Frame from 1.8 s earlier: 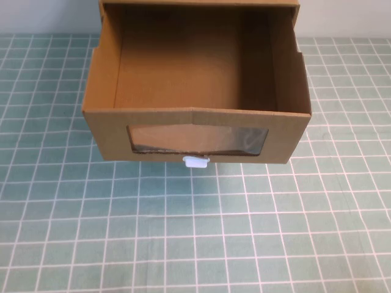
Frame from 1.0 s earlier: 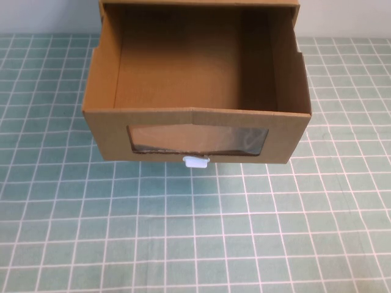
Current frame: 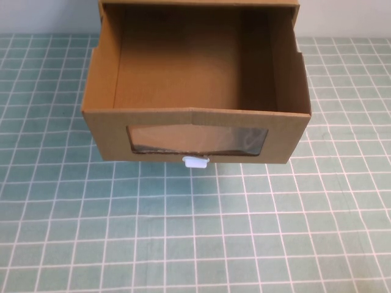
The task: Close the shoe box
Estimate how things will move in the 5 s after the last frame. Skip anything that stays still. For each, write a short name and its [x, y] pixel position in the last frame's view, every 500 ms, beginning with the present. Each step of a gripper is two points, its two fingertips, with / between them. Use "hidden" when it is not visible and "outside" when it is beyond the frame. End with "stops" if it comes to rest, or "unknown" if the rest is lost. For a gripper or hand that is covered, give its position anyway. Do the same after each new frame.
brown cardboard shoe box drawer: [197, 85] [197, 85] [197, 85] [197, 85] [197, 85] [197, 85] [197, 85] [196, 84] [197, 75] [199, 62] [199, 55]
robot's left gripper: outside [28, 43]/[28, 43] outside outside stops
robot's right gripper: outside outside outside outside outside outside [301, 177]/[301, 177] [222, 137]/[222, 137] [204, 104]/[204, 104] [212, 66]/[212, 66] [207, 64]/[208, 64]

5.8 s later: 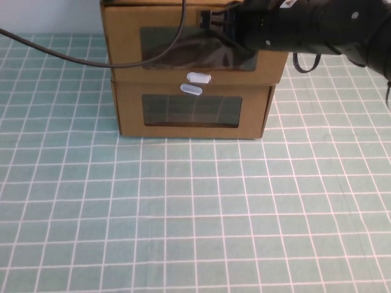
robot's left gripper: outside outside outside [37, 4]/[37, 4] outside outside [29, 270]/[29, 270] [29, 270]/[29, 270] [29, 270]/[29, 270] [26, 268]/[26, 268] outside
robot's right gripper: [213, 28]/[213, 28] [208, 36]/[208, 36] [245, 30]/[245, 30] outside outside outside outside outside outside stops

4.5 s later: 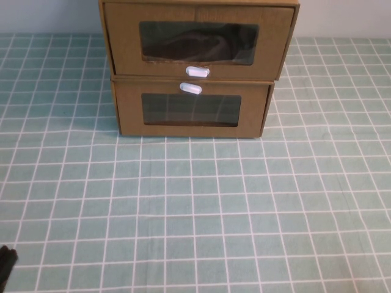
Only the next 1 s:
robot's left gripper: [26, 268]/[26, 268] outside outside

